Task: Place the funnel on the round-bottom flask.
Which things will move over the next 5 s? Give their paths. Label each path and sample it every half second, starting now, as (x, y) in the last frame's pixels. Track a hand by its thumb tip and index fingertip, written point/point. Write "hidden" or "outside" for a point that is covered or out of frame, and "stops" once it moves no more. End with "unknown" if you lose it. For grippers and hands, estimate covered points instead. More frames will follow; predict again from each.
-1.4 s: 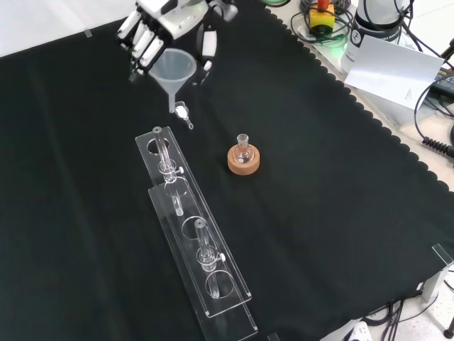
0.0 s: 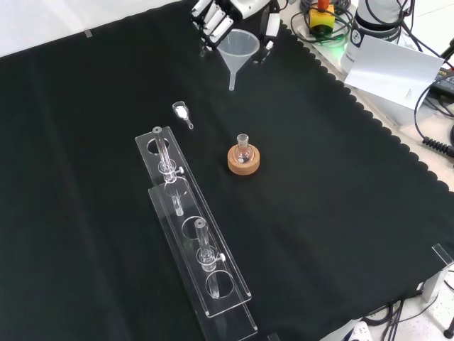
translucent plastic funnel: (236, 51) (242, 69) (248, 86) (249, 96) (249, 100) (249, 104) (245, 109) (244, 111) (243, 113) (243, 116) (243, 118)
white five-fingered robot hand: (258, 60)/(210, 50) (264, 76)/(217, 70) (270, 92)/(223, 90) (270, 102)/(225, 102) (270, 106)/(225, 107) (270, 109)/(225, 111) (266, 114)/(222, 115) (265, 116)/(221, 117) (263, 118)/(220, 119) (264, 120)/(220, 123) (264, 122)/(220, 125)

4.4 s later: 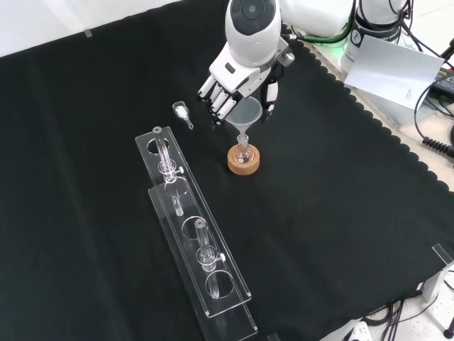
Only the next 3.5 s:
translucent plastic funnel: (243, 116) (243, 117) (243, 119) (242, 120) (240, 122) stops
white five-fingered robot hand: (264, 120)/(220, 123) (264, 121)/(220, 125) (263, 123)/(219, 127) (263, 123)/(219, 128) (264, 117)/(216, 123) (265, 112)/(213, 118) (270, 99)/(214, 103) (251, 60)/(195, 50)

